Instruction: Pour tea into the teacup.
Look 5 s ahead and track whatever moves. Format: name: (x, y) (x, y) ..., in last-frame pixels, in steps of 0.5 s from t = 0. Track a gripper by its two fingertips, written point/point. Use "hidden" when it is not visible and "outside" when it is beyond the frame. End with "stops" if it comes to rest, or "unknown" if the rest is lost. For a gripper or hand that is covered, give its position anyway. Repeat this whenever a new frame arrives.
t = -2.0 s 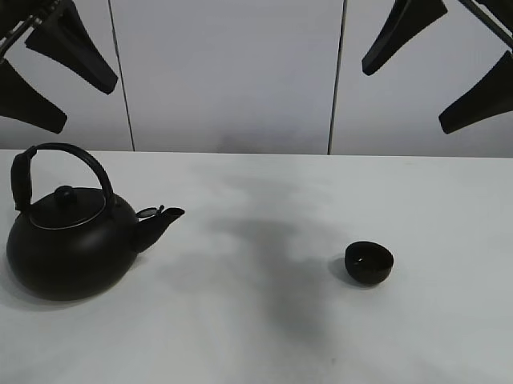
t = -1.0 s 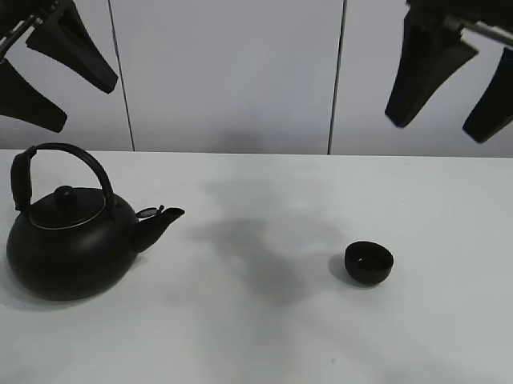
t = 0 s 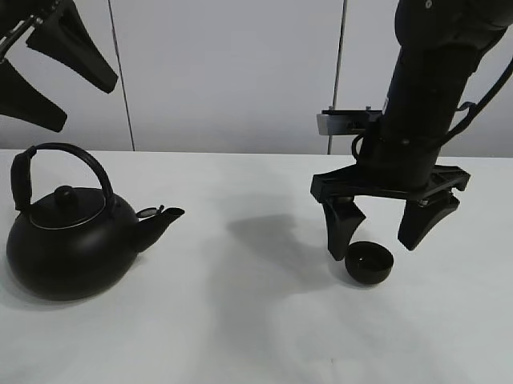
small black teacup: (369, 262) (369, 262) (369, 262) (345, 234) (298, 237) (247, 247) (233, 255) stops
right gripper: (337, 258)/(406, 246) (337, 265)/(405, 252) (345, 272)/(393, 266) (321, 241)/(368, 238) (275, 246)/(322, 238) (224, 259)/(270, 246) (212, 267)/(257, 254) (201, 272)/(258, 256) (221, 215)/(283, 202) outside outside

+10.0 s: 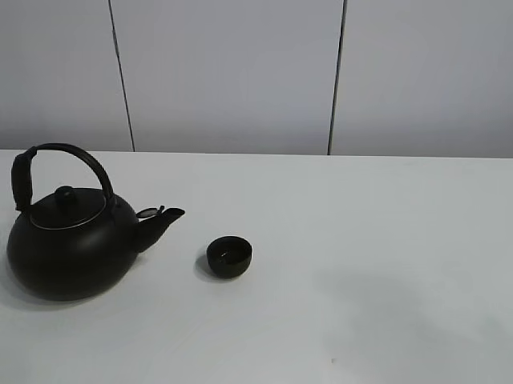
black teapot: (79, 232) (79, 232) (79, 232) (79, 232) (77, 230) (70, 218) (88, 208) (116, 200) (125, 201) (128, 206) (129, 208)
left gripper: outside (28, 162)/(18, 158) (42, 179)/(31, 174) (41, 183)/(34, 178) (35, 182)/(29, 177) (30, 166)/(24, 162) (54, 151)/(48, 147) (89, 139)/(83, 135) (101, 141)/(95, 136) (105, 148)/(98, 143) (107, 150)/(101, 145)

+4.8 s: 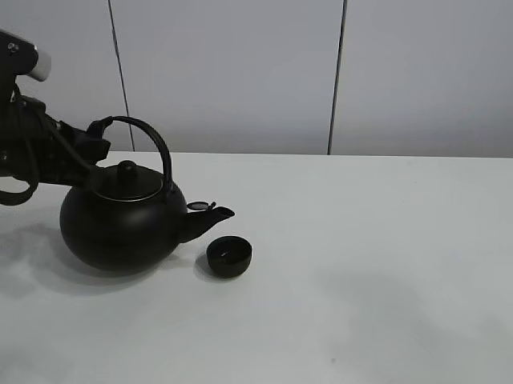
black teapot: (130, 206) (126, 211) (124, 213) (130, 203) (129, 202) (129, 202) (131, 200) (123, 193) (82, 193) (49, 216) (46, 240)
left gripper: (107, 150)/(101, 144) (107, 152)/(101, 146) (107, 153)/(101, 147) (115, 145)/(108, 139) (115, 145)/(108, 139) (114, 145)/(108, 139) (111, 144)/(105, 139) (93, 143)/(87, 138) (41, 144)/(35, 140) (6, 162)/(0, 158) (7, 183)/(1, 179)

